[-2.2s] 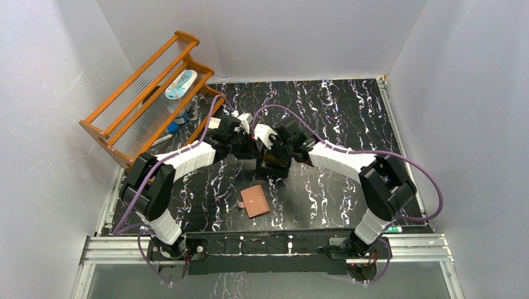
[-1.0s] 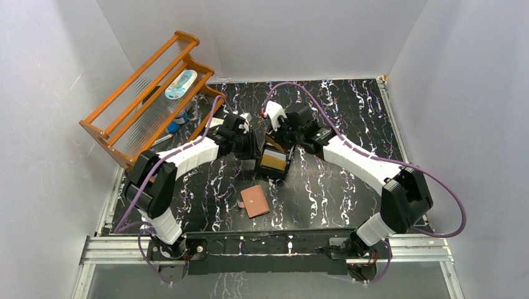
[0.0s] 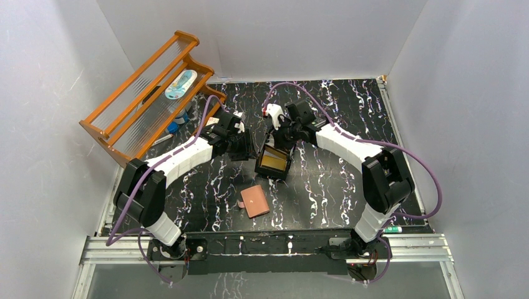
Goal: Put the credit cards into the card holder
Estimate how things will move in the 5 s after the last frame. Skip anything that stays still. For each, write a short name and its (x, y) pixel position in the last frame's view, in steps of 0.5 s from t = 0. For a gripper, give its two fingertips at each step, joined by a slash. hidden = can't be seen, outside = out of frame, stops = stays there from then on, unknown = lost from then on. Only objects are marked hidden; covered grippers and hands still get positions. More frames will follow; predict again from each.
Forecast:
gold credit card: (274, 162) (274, 162) (274, 162) (274, 161) (273, 161) (273, 160) (272, 160) (272, 159) (272, 157) (272, 154) (268, 153)
robot's left gripper: (248, 158)/(256, 157) (248, 156)/(257, 154) (246, 156)/(254, 154) (248, 160)/(255, 157) (248, 160)/(256, 158) (248, 160)/(255, 158) (248, 161)/(255, 158) (247, 165)/(254, 162) (247, 165)/(254, 162) (247, 165)/(254, 162) (243, 169)/(250, 167)
robot's right gripper: (275, 146)/(275, 146) (274, 145)/(276, 143) (270, 161)/(275, 150) (272, 158)/(273, 155) (274, 154)/(275, 152) (274, 155)/(274, 154) (271, 162)/(278, 147) (272, 157)/(275, 151) (275, 153)/(276, 150) (275, 146)/(275, 146) (272, 144)/(272, 144)

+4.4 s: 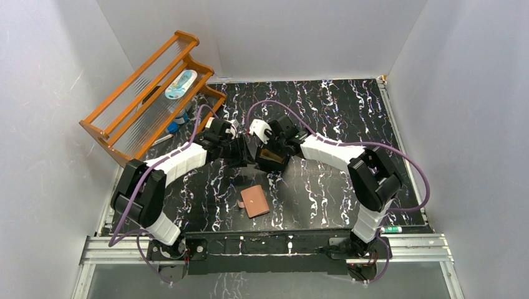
gold credit card: (273, 154) (269, 153) (265, 152) (265, 158) (269, 165) (268, 173) (264, 181) (261, 189) stops
robot's left gripper: (247, 165)/(254, 162) (247, 165)/(254, 162) (237, 179)/(245, 176) (233, 198)/(242, 194) (242, 201)/(244, 200) (249, 188)/(249, 188) stops
robot's right gripper: (275, 150)/(276, 147) (274, 147)/(274, 147) (270, 145)/(270, 145) (268, 159)/(268, 159) (271, 165)/(271, 165) (270, 173)/(270, 173) (265, 186)/(265, 186) (267, 185)/(267, 185) (267, 185)/(267, 185) (262, 191)/(262, 191) (260, 190)/(260, 190)

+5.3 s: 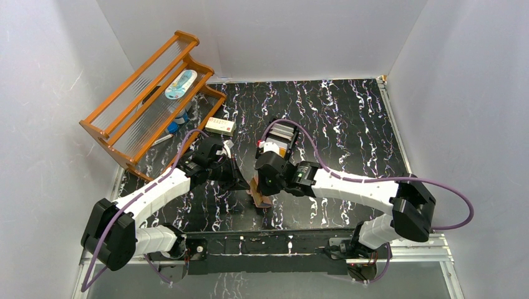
gold credit card: (260, 191) (262, 190) hidden hidden hidden hidden hidden (278, 188) (282, 200) (284, 204) (284, 204)
brown leather card holder: (260, 195) (260, 194) (260, 194) (260, 195) (263, 193) (264, 193) (264, 193) (266, 195) (270, 200) (274, 204) (274, 204)
robot's left gripper: (249, 188)/(250, 187) (249, 188)/(250, 187) (247, 188)/(248, 187) (241, 193)/(242, 193) (236, 198)/(242, 197) (241, 199)/(251, 196) (243, 198)/(254, 194) (247, 200)/(248, 200) (250, 210)/(251, 210) (251, 207)/(252, 207) (245, 192)/(255, 193)
robot's right gripper: (258, 189)/(258, 189) (261, 189)/(261, 189) (267, 188)/(267, 188) (271, 185)/(271, 185) (278, 189)/(278, 189) (275, 192)/(275, 192) (274, 192)/(274, 192) (285, 193)/(285, 193) (286, 201)/(286, 201) stops

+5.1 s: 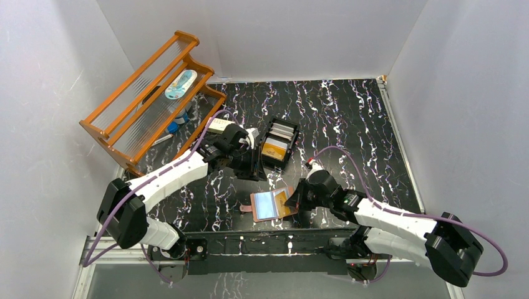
robot's left gripper: (259, 180)/(266, 179) (251, 203)/(254, 203) (250, 203)/(253, 203) (251, 203)/(253, 203) (251, 203)/(254, 203) (252, 203)/(254, 203) (253, 203)/(256, 203) stops

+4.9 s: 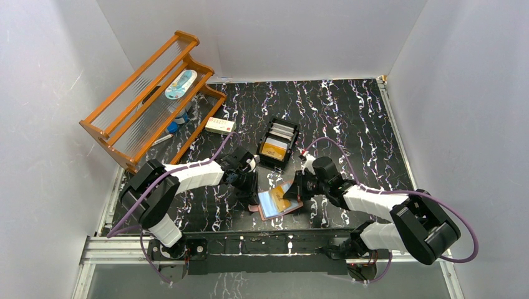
robot's right gripper: (284, 195)/(284, 195) (286, 194)/(286, 194) (287, 194)/(287, 194) (285, 195)/(285, 195) (285, 196)/(285, 196) (286, 200)/(288, 200) (282, 199)/(285, 199) (283, 197)/(288, 197) (280, 199)/(283, 199) (276, 204)/(280, 204) (282, 196)/(285, 196)

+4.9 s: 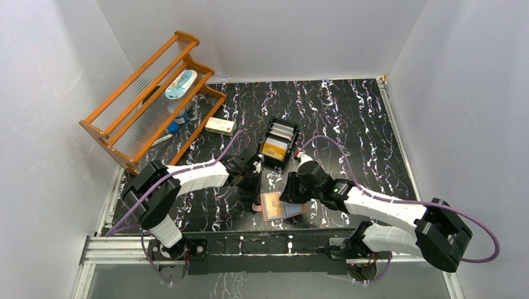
robot's left gripper: (257, 201)/(259, 201) (255, 198)/(261, 198) (262, 201)/(268, 200) (267, 192)/(274, 190) (269, 189)/(275, 187) (266, 195)/(274, 193) (267, 196)/(274, 195) (267, 196)/(274, 194) (267, 196)/(274, 194) (270, 196)/(277, 194) (275, 194)/(281, 192)

